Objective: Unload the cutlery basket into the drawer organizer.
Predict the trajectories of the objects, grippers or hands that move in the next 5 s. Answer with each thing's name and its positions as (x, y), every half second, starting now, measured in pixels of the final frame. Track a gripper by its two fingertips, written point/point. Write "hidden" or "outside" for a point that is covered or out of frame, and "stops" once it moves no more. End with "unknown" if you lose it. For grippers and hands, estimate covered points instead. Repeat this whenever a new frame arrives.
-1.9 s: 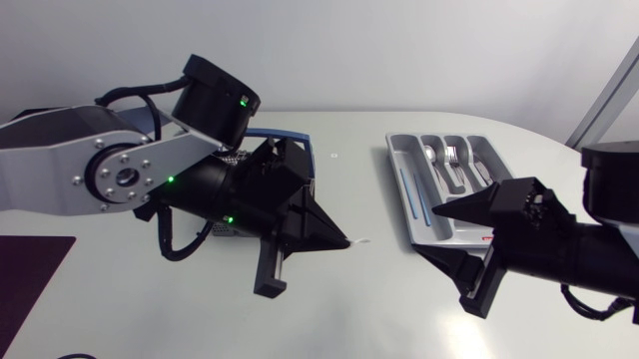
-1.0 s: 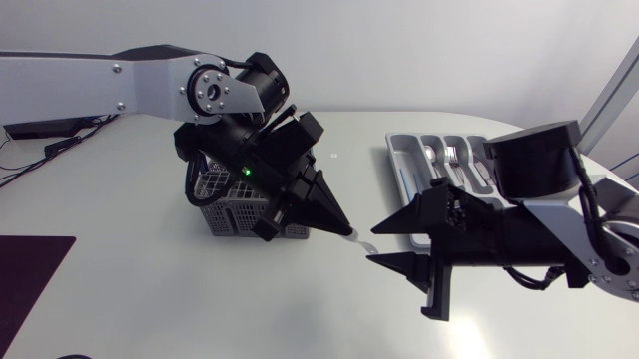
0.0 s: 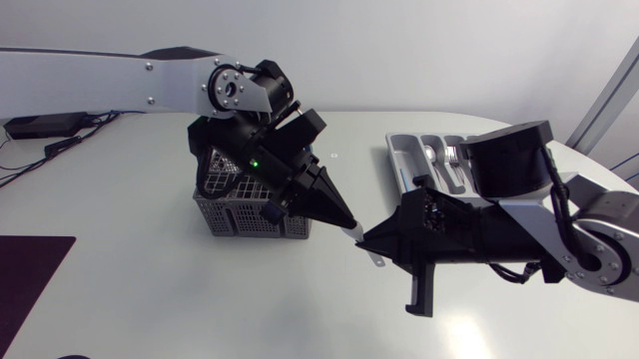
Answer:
small metal butter knife: (364, 244) (408, 235) (452, 225) (466, 226) (480, 228) (490, 230) (487, 236) stops
robot's left gripper: (352, 233)/(352, 234) (344, 160)/(344, 181) (306, 165)/(322, 192) (285, 168)/(309, 194) (280, 168)/(306, 194) (274, 158)/(302, 184) (266, 154)/(295, 181) (258, 185)/(284, 206) (274, 187)/(297, 202) (288, 192)/(297, 198) (298, 193)/(299, 193)
robot's right gripper: (356, 246)/(356, 245) (376, 239)/(376, 239) (446, 228)/(446, 228) (473, 229)/(473, 229) (492, 232)/(492, 231) (492, 233)/(500, 211) (496, 222)/(513, 191) (477, 228)/(496, 193) (468, 235)/(487, 199) stops

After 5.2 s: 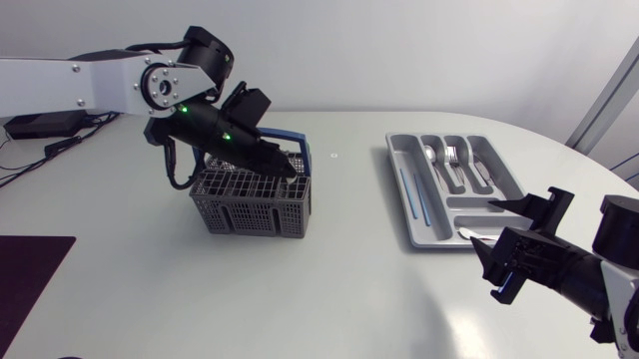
round metal teaspoon: (291, 189) (274, 153) (316, 176) (349, 205) (369, 244) (378, 260) (380, 262) (382, 266) (403, 260) (451, 240) (498, 221)
robot's left gripper: (293, 181)/(293, 181) (274, 146)/(274, 146) (302, 159)/(302, 159) (354, 230)/(354, 230) (371, 264)/(371, 264) (376, 274)/(376, 275) (377, 274)/(377, 274) (376, 275)/(376, 275) (353, 202)/(362, 234) (288, 163)/(313, 192) (244, 161)/(273, 184)
robot's right gripper: (470, 241)/(489, 204) (469, 240)/(489, 203) (454, 239)/(473, 194) (409, 268)/(417, 216) (384, 282)/(384, 244) (379, 274)/(379, 259) (376, 276)/(376, 266) (375, 278)/(375, 277) (402, 261)/(402, 261) (469, 217)/(469, 217) (493, 223)/(493, 223)

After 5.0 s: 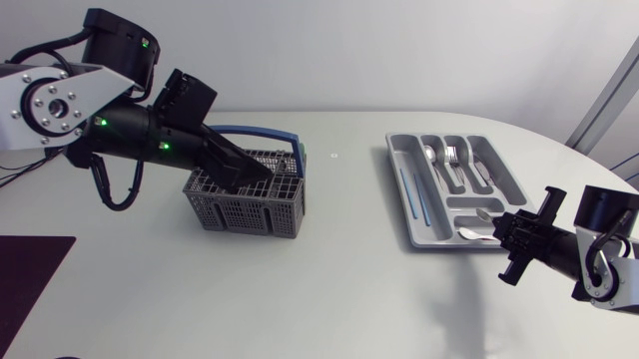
gray cutlery basket with blue handle: (246, 185) (246, 185) (246, 185) (246, 185) (246, 185) (246, 185) (246, 185) (246, 185) (245, 186) (248, 189) (260, 199)
round metal teaspoon: (498, 221) (494, 226) (487, 231) stops
slender metal spoon: hidden hidden hidden hidden hidden (218, 159) (218, 159) (218, 159) (218, 159) (226, 157) (239, 156)
robot's left gripper: (244, 161)/(273, 184) (239, 168)/(268, 192) (238, 167)/(267, 191) (238, 167)/(266, 191) (233, 168)/(262, 191) (178, 172)/(209, 196) (175, 195)/(201, 216) (163, 207)/(186, 223) (181, 224)/(184, 227) (190, 220)/(193, 221) (202, 199)/(205, 201)
robot's right gripper: (493, 223)/(493, 223) (500, 231)/(500, 230) (489, 240)/(504, 209) (489, 240)/(507, 203) (492, 234)/(516, 194) (413, 204)/(434, 168) (370, 188)/(375, 180) (330, 161)/(332, 158) (311, 139)/(312, 138) (293, 154)/(293, 153) (270, 180)/(270, 179)

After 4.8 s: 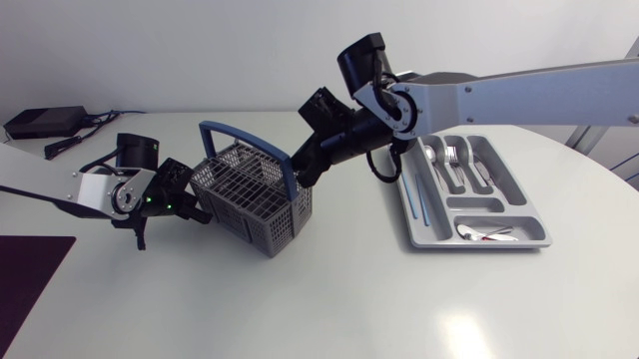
gray cutlery basket with blue handle: (253, 193) (271, 206) stops
light green plastic spoon: hidden hidden (304, 238) (304, 238) (304, 238) (304, 238) hidden (304, 238) (304, 234) (308, 210) (370, 193)
slender metal spoon: (239, 156) hidden (305, 169) (305, 169) hidden (305, 169) hidden hidden hidden hidden (308, 171)
robot's left gripper: (196, 206)/(199, 207) (217, 180)/(219, 182) (199, 174)/(208, 179) (202, 212)/(223, 237) (198, 221)/(221, 249) (198, 218)/(221, 246) (200, 216)/(224, 245) (200, 218)/(224, 247) (199, 221)/(224, 251) (206, 212)/(230, 247) (210, 209)/(234, 245)
robot's right gripper: (285, 168)/(286, 167) (268, 201)/(269, 200) (320, 201)/(326, 186) (330, 236)/(336, 214) (312, 239)/(309, 200) (309, 244)/(301, 208) (304, 238)/(297, 218) (306, 228)/(305, 227) (301, 216)/(301, 216) (305, 185)/(305, 185) (363, 163)/(363, 163)

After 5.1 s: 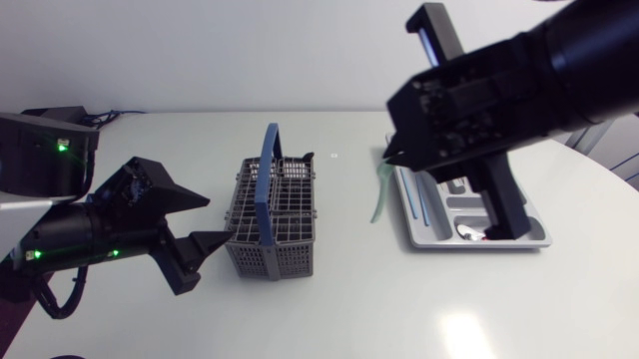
light green plastic spoon: (382, 189) (469, 216) (511, 221) (522, 224) (503, 226) (493, 234) stops
slender metal spoon: (308, 171) (308, 171) (308, 171) (308, 171) (308, 171) (308, 171) (308, 171) (308, 171) (308, 171) (308, 171) (320, 151)
robot's left gripper: (210, 209)/(234, 245) (222, 216)/(245, 252) (231, 218)/(253, 252) (231, 212)/(254, 244) (224, 206)/(248, 236) (224, 206)/(248, 237) (217, 223)/(240, 255) (211, 249)/(226, 275) stops
robot's right gripper: (387, 164)/(387, 164) (478, 196)/(478, 196) (512, 198)/(512, 198) (514, 208)/(514, 208) (497, 205)/(494, 202) (496, 221)/(467, 192) (399, 162)/(396, 129) (326, 175)/(328, 153) (311, 164)/(311, 139) (311, 159)/(311, 153) (313, 152)/(313, 151)

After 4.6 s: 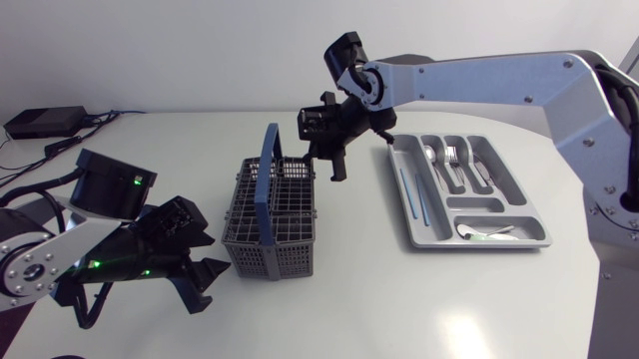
gray cutlery basket with blue handle: (270, 211) (273, 215) (277, 218) (277, 218) (277, 218) (277, 218) (277, 218) (277, 218) (282, 216) (287, 210) (294, 197)
slender metal spoon: (308, 171) (322, 146) (356, 135) (456, 178) (510, 217) (499, 229) stops
robot's left gripper: (213, 249)/(229, 275) (214, 248)/(230, 275) (214, 245)/(231, 272) (216, 242)/(233, 271) (215, 239)/(236, 276) (210, 232)/(236, 273) (208, 235)/(231, 272) (221, 264)/(224, 270) (232, 263)/(233, 264) (228, 229)/(229, 230) (229, 195)/(230, 196)
robot's right gripper: (311, 158)/(311, 155) (315, 143)/(315, 143) (352, 93)/(352, 93) (458, 166)/(458, 166) (501, 198)/(501, 198) (489, 221)/(489, 221) (462, 191)/(449, 155) (361, 164)/(361, 161) (323, 164)/(323, 164) (330, 186)/(330, 186) (318, 192)/(318, 192)

